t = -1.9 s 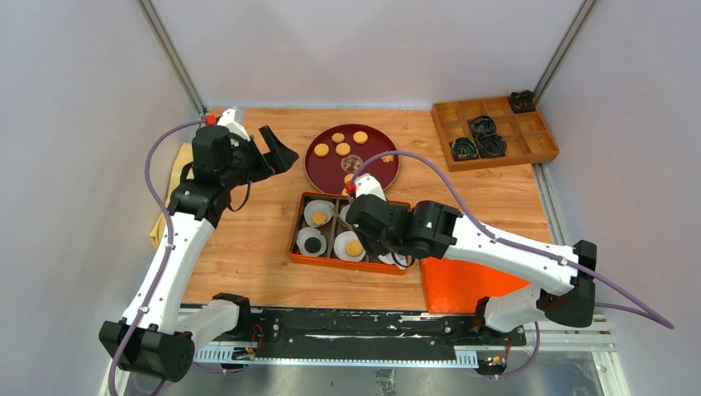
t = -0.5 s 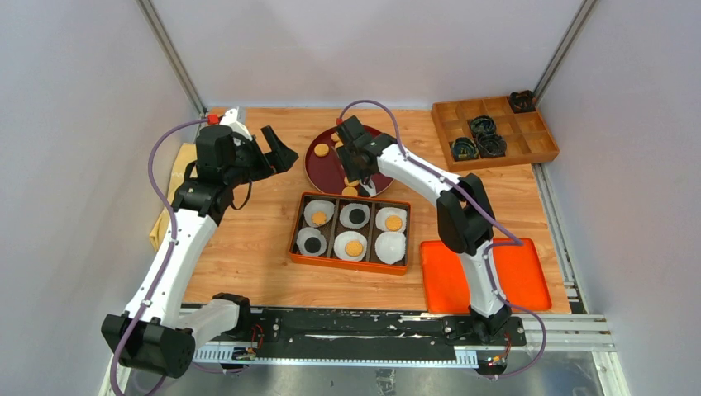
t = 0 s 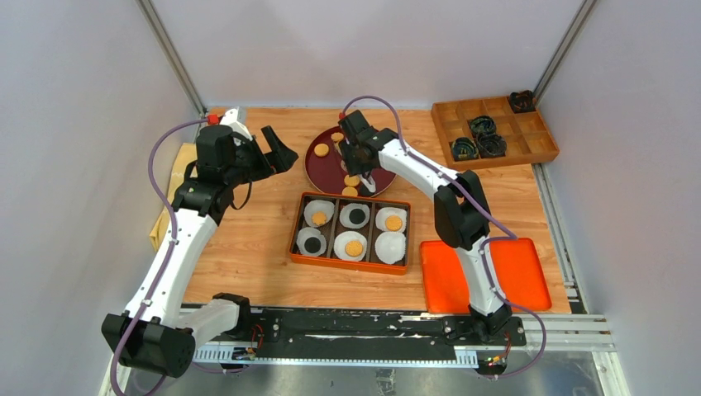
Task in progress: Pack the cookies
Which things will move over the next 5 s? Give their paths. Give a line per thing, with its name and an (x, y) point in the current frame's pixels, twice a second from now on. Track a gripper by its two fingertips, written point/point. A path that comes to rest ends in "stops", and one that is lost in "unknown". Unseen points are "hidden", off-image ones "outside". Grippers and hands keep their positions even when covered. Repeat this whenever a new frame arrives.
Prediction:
metal tongs: (356, 167) (369, 170) (395, 174) (404, 212) (411, 246) (415, 265) (412, 265) (411, 258) (416, 221) (420, 185) (423, 161)
round golden cookie: (343, 149) (353, 149) (374, 149) hidden hidden hidden hidden (389, 247) stops
robot's left gripper: (268, 162)/(296, 154) (268, 162)/(296, 154) (271, 165)/(298, 156) (273, 166)/(300, 158) (274, 169)/(300, 160) (274, 170)/(300, 161) (276, 171)/(302, 163) (279, 172)/(304, 164) (280, 170)/(304, 164) (279, 170)/(298, 166) (278, 173)/(297, 169)
robot's right gripper: (353, 173)/(365, 169) (362, 173)/(373, 169) (393, 180)/(406, 175) (408, 249)/(421, 241) (417, 267)/(430, 260) (412, 269)/(425, 262) (408, 268)/(422, 262) (407, 268)/(422, 260) (415, 244)/(430, 239) (427, 196)/(440, 194) (422, 170)/(433, 169)

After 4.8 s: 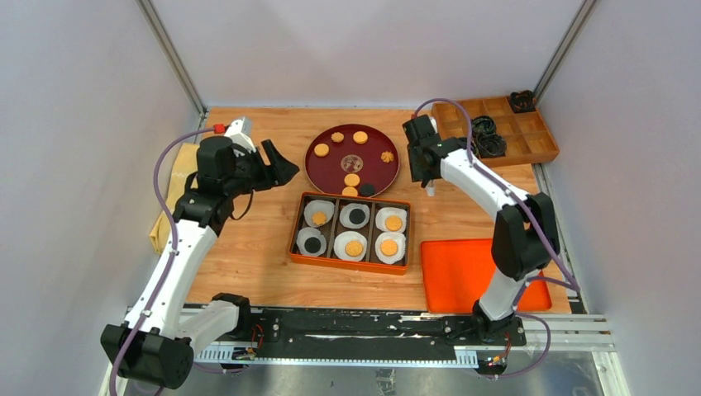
orange lid: (485, 275) (485, 275) (485, 275) (485, 275) (485, 275) (485, 275) (485, 275) (485, 274) (483, 272) (472, 251) (474, 236)
robot's left gripper: (278, 171)/(297, 167) (281, 176)/(295, 173) (287, 179)/(292, 178) (296, 180)/(299, 180) (308, 193)/(310, 193) (306, 192)/(309, 192) (309, 191)/(312, 191) (323, 194)/(326, 194) stops
robot's right gripper: (421, 177)/(433, 176) (419, 174)/(429, 173) (416, 172)/(427, 171) (419, 150)/(439, 149) (422, 175)/(440, 173) (406, 170)/(432, 167) (432, 176)/(464, 174) (445, 238)/(474, 239) (437, 244)/(465, 246) (427, 204)/(454, 206) (441, 194)/(470, 197)

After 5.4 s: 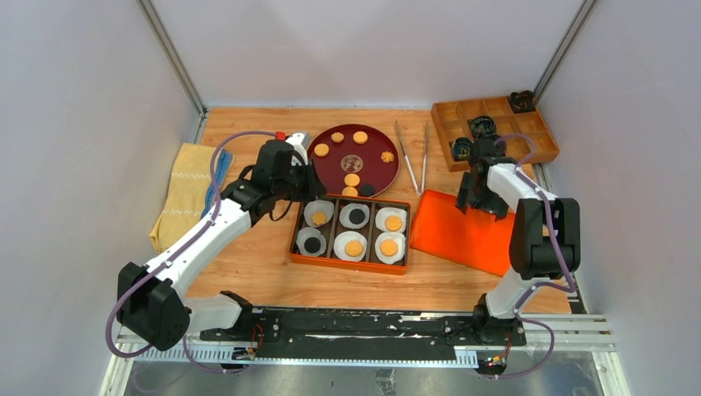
orange lid: (474, 236) (474, 236) (474, 236) (472, 231) (474, 216) (489, 183) (454, 168) (426, 158) (409, 152) (407, 147) (402, 131)
robot's left gripper: (324, 190)/(326, 190) (327, 189)/(329, 189) (329, 191)/(332, 191) (330, 191)/(333, 191) (330, 191)/(333, 191) (332, 189)/(335, 189) (346, 160)/(354, 161) (342, 141)/(358, 142) (355, 143)/(364, 145) (360, 151)/(362, 152) (357, 143)/(359, 142)
robot's right gripper: (468, 212)/(496, 219) (500, 233)/(527, 249) (514, 246)/(537, 264) (515, 238)/(523, 245) (523, 238)/(523, 238) (538, 205)/(538, 205) (515, 181)/(515, 181) (487, 173)/(487, 173) (470, 168)/(470, 168) (455, 167)/(467, 172) (429, 159)/(457, 155)

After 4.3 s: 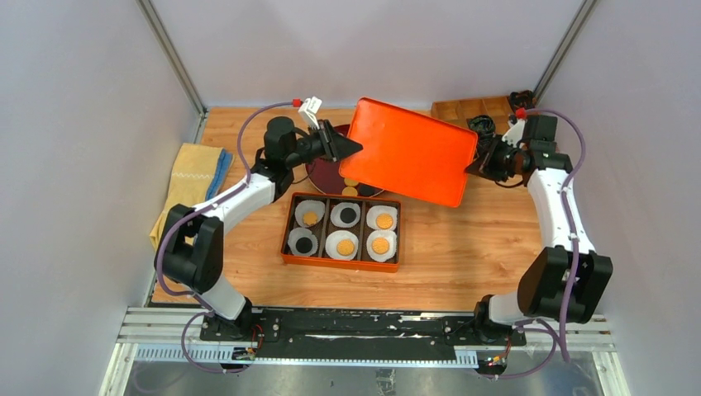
orange lid: (409, 152) (404, 136) (399, 120) (389, 130) (387, 137) (381, 132) (397, 150) (441, 215) (448, 228) (456, 241) (453, 241)
robot's left gripper: (360, 146)/(362, 147) (357, 156)/(359, 155) (354, 104)/(357, 103) (344, 124)/(347, 122) (340, 120)/(343, 118) (332, 123)/(350, 114) (283, 80)/(303, 69) (285, 125)/(304, 118) (299, 130)/(319, 125) (319, 145)/(340, 144) (319, 148)/(341, 147)
robot's right gripper: (466, 169)/(466, 169) (446, 155)/(471, 160) (401, 183)/(429, 166) (404, 167)/(424, 153) (416, 161)/(428, 152) (415, 160)/(424, 153) (419, 155)/(426, 151) (419, 143)/(422, 142) (431, 167)/(454, 167) (466, 206)/(488, 214) (474, 215)/(485, 220)

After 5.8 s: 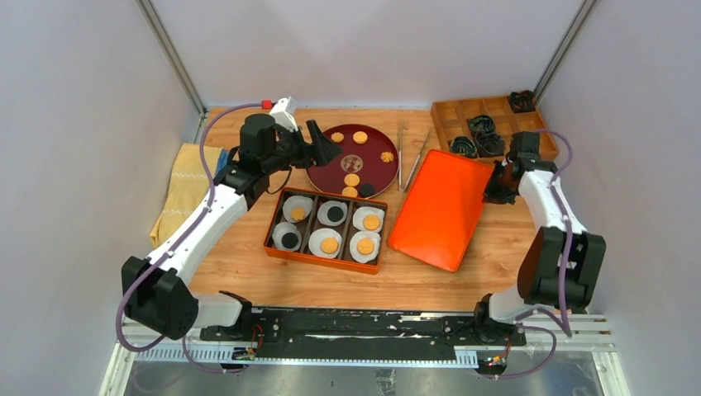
orange lid: (441, 210) (432, 188) (414, 171) (401, 167) (393, 133) (382, 122) (370, 131) (366, 130) (387, 135) (435, 179) (394, 205)
robot's left gripper: (321, 151)/(342, 149) (343, 162)/(361, 163) (381, 178)/(389, 185) (390, 174)/(391, 174) (386, 147)/(388, 146) (368, 113)/(370, 112) (363, 136)/(366, 133) (356, 135)/(358, 133) (357, 107)/(365, 95) (299, 87)/(312, 81) (300, 127)/(314, 120)
robot's right gripper: (485, 200)/(485, 200) (485, 172)/(485, 172) (456, 161)/(456, 161) (437, 149)/(437, 149) (424, 138)/(449, 136) (393, 177)/(420, 156) (363, 187)/(384, 163) (366, 172)/(377, 161) (386, 165)/(402, 154) (425, 149)/(444, 143) (433, 134)/(433, 134)

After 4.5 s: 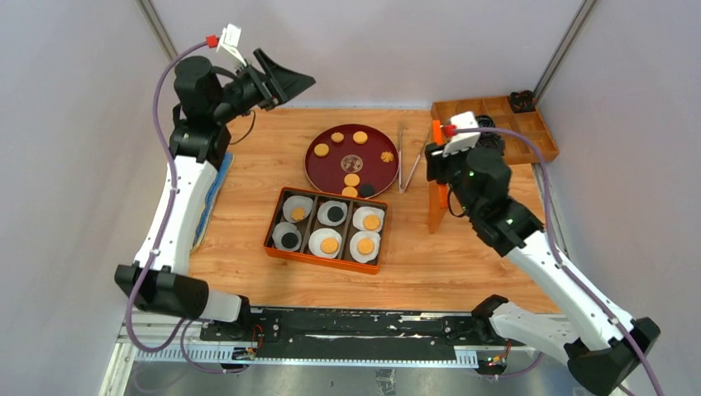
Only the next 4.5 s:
orange lid: (438, 177) (393, 205) (417, 199) (456, 201) (457, 201) (457, 201) (457, 201) (457, 201) (460, 202) (463, 202)
robot's left gripper: (300, 84)/(313, 78) (301, 126)/(315, 119) (290, 140)/(307, 133) (290, 151)/(307, 145) (335, 162)/(353, 162) (382, 169)/(394, 168) (401, 176)/(414, 175) (393, 191)/(409, 189) (403, 198)/(418, 196) (410, 198)/(417, 197)
robot's right gripper: (424, 151)/(443, 145) (433, 134)/(433, 134) (429, 154)/(439, 156) (444, 198)/(459, 207) (481, 192)/(494, 205) (498, 197)/(511, 212) (498, 200)/(510, 215) (497, 198)/(508, 213) (491, 195)/(497, 205) (488, 199)/(490, 203)

